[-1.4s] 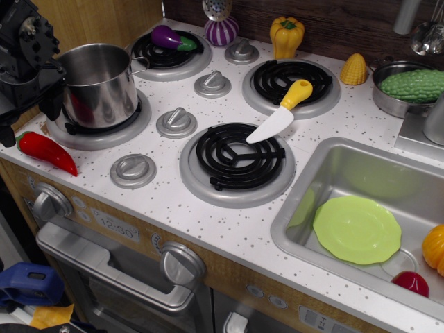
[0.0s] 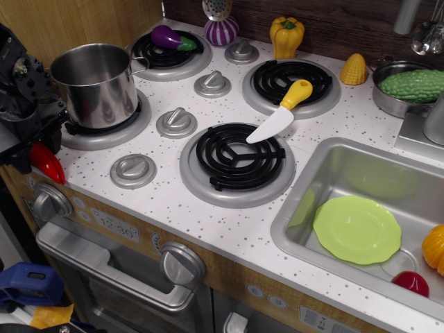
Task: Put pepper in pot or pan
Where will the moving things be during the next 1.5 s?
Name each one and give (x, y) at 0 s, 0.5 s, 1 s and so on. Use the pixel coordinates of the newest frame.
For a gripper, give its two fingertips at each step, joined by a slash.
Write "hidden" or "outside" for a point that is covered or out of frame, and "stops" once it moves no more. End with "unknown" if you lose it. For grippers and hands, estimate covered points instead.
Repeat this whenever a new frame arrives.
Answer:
red chili pepper: (44, 159) (41, 142) (44, 97) (49, 59)
black robot gripper: (26, 173)/(54, 152) (20, 154)/(51, 135) (21, 105)/(54, 86) (26, 62)/(59, 45)

